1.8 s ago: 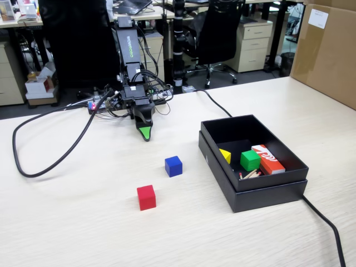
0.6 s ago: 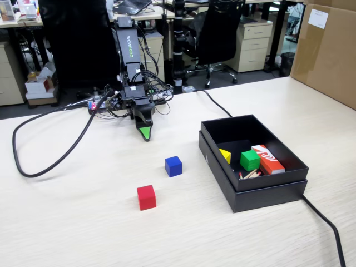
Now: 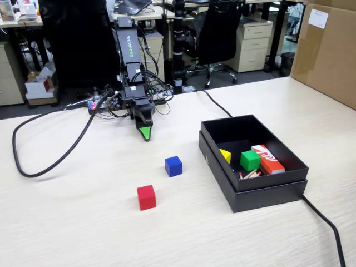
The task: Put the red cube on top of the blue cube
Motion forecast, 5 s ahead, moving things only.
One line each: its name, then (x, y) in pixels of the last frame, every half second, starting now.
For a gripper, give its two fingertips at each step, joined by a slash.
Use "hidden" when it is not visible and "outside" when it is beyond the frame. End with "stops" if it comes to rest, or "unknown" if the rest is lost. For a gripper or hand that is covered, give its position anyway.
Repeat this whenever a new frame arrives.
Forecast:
red cube: (146, 197) (146, 197) (146, 197) (146, 197) (146, 197) (146, 197) (146, 197) (146, 197) (146, 197) (146, 192) (146, 188)
black robot gripper: (147, 140)/(147, 139) (147, 140)/(147, 139) (144, 134)/(144, 135) (140, 135)/(142, 134) (143, 149)/(143, 143) (146, 167)/(145, 157) (146, 184)/(146, 170) (147, 201)/(146, 184) (146, 205)/(145, 189) (145, 202)/(145, 189) (144, 200)/(145, 186)

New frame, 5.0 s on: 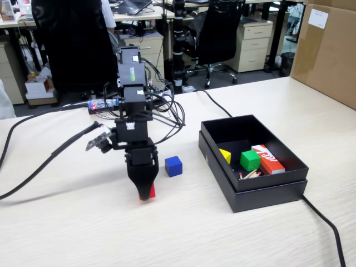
red cube: (146, 188) (157, 173) (169, 158) (175, 150) (173, 151) (172, 152) stops
black robot gripper: (144, 200)/(145, 186) (156, 184)/(156, 171) (168, 168)/(167, 157) (175, 159)/(173, 148) (173, 160)/(171, 150) (172, 162)/(170, 151) (172, 162)/(171, 152) (173, 164)/(171, 153) (176, 166)/(172, 153) (168, 150)/(163, 142) (158, 131)/(152, 127)

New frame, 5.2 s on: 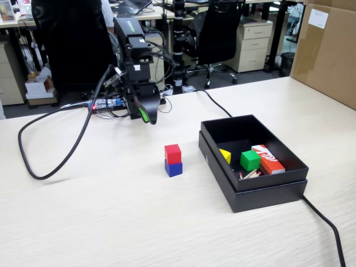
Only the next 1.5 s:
black robot gripper: (154, 123)/(147, 122) (149, 136)/(147, 136) (147, 139)/(147, 138) (147, 140)/(147, 138)

